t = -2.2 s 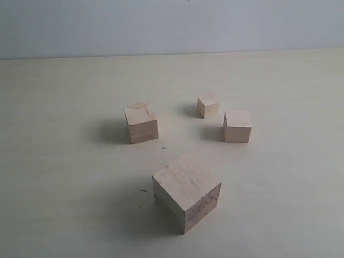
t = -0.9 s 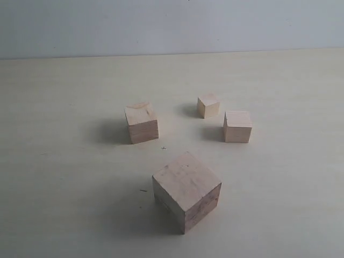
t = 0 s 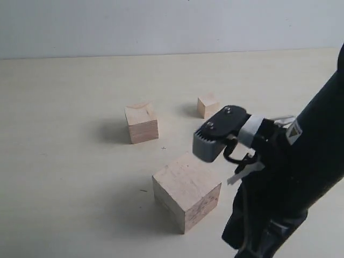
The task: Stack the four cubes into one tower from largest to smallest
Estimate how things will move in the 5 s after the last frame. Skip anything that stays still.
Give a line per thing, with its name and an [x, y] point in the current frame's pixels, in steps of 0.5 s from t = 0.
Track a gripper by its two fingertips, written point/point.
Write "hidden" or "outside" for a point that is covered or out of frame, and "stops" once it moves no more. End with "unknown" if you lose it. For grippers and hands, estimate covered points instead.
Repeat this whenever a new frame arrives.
largest wooden cube: [187, 192] [182, 181] [178, 170] [176, 158] [178, 146] [181, 134] [182, 127] [183, 126] [181, 123] stops
robot's right gripper: [224, 240]/[224, 240] [189, 241]/[189, 241] [147, 180]/[148, 180] [164, 171]/[164, 171] [176, 153]/[176, 153] [182, 161]/[182, 161] [192, 142]/[192, 142] [181, 144]/[181, 144] [177, 134]/[177, 134] [177, 136]/[177, 136] [241, 87]/[242, 87]

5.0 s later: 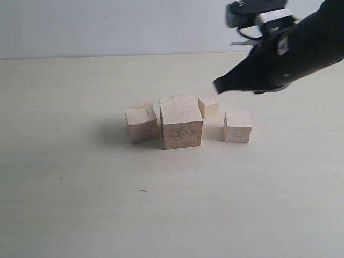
second-largest wooden cube: [141, 123] [141, 123] [141, 123] [141, 123] [141, 123] [141, 123] [141, 123] [141, 123] [141, 122] [132, 117] [140, 66]
robot's left gripper: outside outside outside [75, 87]/[76, 87] [106, 73]/[125, 117] [121, 65]/[144, 96] [131, 85]/[140, 120] [140, 88]/[146, 124] [140, 104]/[146, 138] [134, 108]/[141, 130] [118, 41]/[128, 67]
robot's right gripper: [241, 87]/[242, 87] [325, 155]/[325, 155] [289, 138]/[289, 138] [278, 139]/[278, 139] [277, 141]/[277, 141] [276, 140]/[276, 140] [275, 144]/[275, 144] stops

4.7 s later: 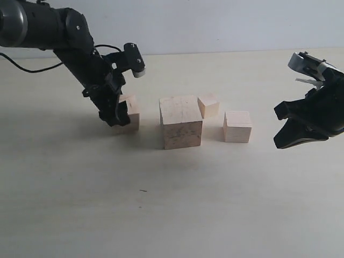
second-largest wooden cube: [124, 114] [151, 33] [211, 75] [175, 84] [181, 87] [180, 94] [180, 96] stops
robot's left gripper: [122, 100]/[127, 123] [148, 18]/[160, 43] [207, 59]/[216, 89] [177, 70]/[180, 99] [178, 73]/[182, 101] [179, 83]/[184, 109] stops
robot's right gripper: [275, 145]/[275, 145] [275, 144]/[275, 144] [307, 148]/[307, 148] [281, 139]/[281, 139] stops

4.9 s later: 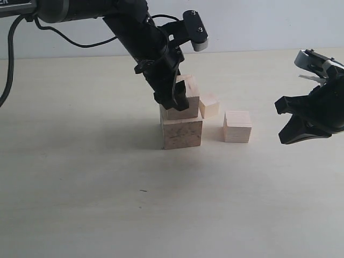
second-smallest wooden cube: [237, 126] [237, 126] [237, 126] [237, 126] [237, 126] [237, 126] [237, 126] [237, 126] [238, 126] [239, 126] [254, 115]
robot's left gripper: [180, 84]/[185, 109] [180, 80]/[186, 108] [181, 74]/[188, 106] [165, 43]/[170, 59] [98, 13]/[98, 13] outside outside outside outside outside outside
robot's right gripper: [280, 140]/[281, 140] [280, 141]/[280, 141] [280, 141]/[280, 141] [277, 139]/[277, 139] [251, 95]/[251, 95] [233, 85]/[265, 81] [229, 113]/[260, 111] [230, 122]/[261, 121] [222, 119]/[254, 119] [229, 125]/[258, 124] [239, 119]/[266, 117]

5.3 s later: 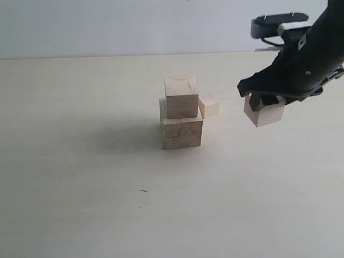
second-smallest wooden cube: [264, 107] [196, 22] [171, 60] [171, 69] [186, 62] [181, 72] stops
robot's right gripper: [252, 105]/[281, 99] [180, 18]/[212, 19] [157, 53]/[188, 54] [157, 65]/[188, 65] [170, 58]/[202, 58] [166, 67]/[198, 67] stops

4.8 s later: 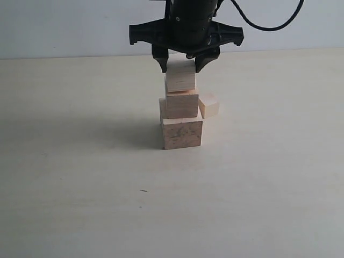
robot's right gripper: [165, 67]/[197, 68] [166, 67]/[198, 68] [163, 67]/[201, 67] [163, 67]/[201, 67] [166, 63]/[201, 63] [163, 57]/[197, 59] outside [221, 57]/[248, 54] [206, 82]/[229, 79] [198, 99]/[220, 98] [202, 103]/[223, 102]

